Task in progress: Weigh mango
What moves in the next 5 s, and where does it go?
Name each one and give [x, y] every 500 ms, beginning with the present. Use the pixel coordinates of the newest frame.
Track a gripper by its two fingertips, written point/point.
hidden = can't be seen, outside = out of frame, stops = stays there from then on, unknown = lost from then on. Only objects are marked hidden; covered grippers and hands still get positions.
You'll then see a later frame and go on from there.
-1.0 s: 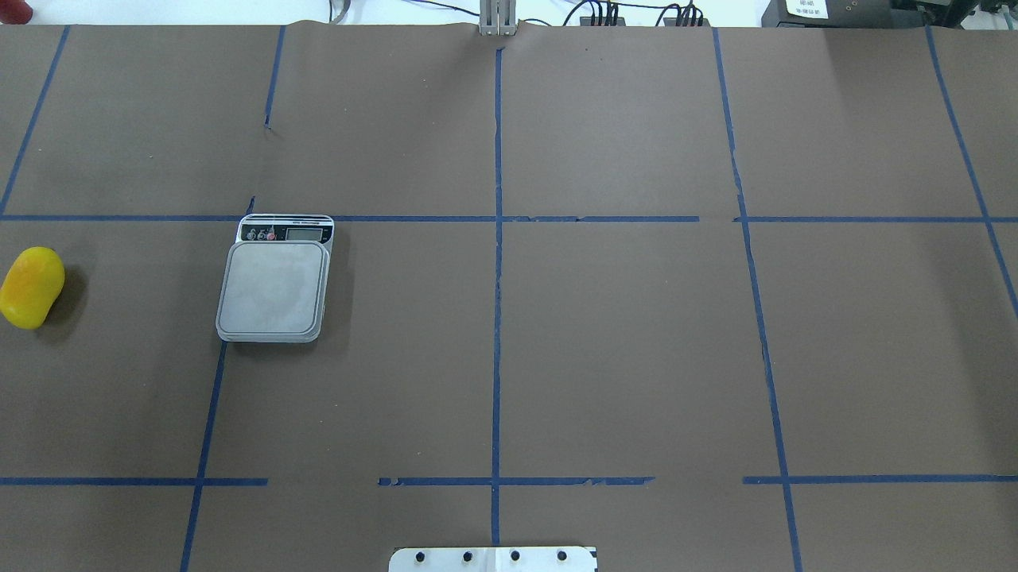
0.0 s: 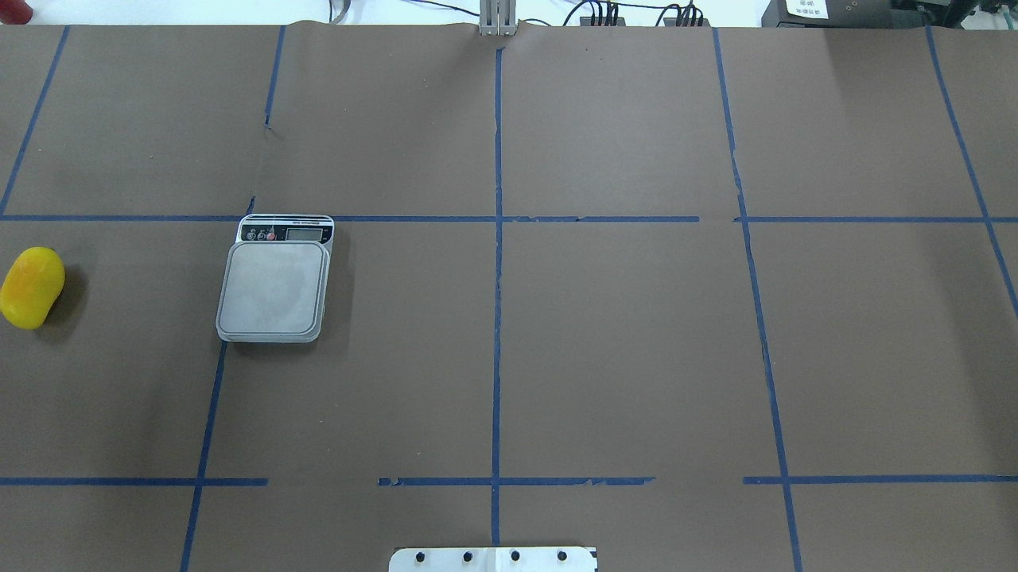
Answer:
yellow mango: [32, 288] [32, 288] [32, 288] [32, 288] [32, 288] [32, 288] [76, 252] [166, 255] [236, 279] [251, 279] [261, 283]
black robot gripper: outside outside outside [28, 268]/[0, 268] [42, 279]/[2, 276] [56, 291]/[3, 284] [100, 257]/[48, 252] [190, 258]/[138, 254] [259, 281]/[210, 278] [274, 283]/[226, 279] [283, 285]/[232, 281]

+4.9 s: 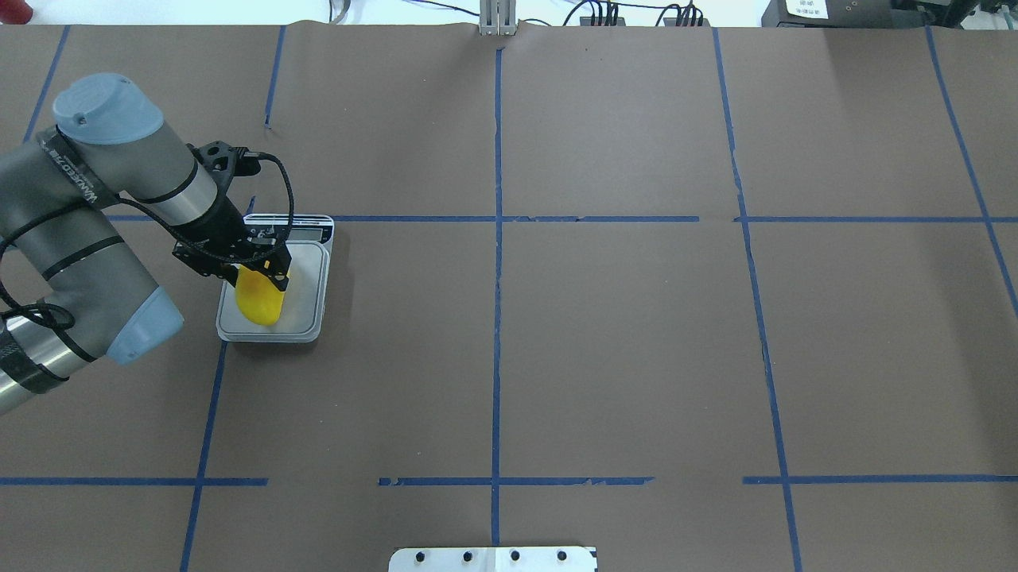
black robot gripper: [285, 288]/[235, 283] [268, 271]/[210, 271] [215, 254]/[151, 256] [107, 240]/[40, 240] outside outside outside outside outside outside outside

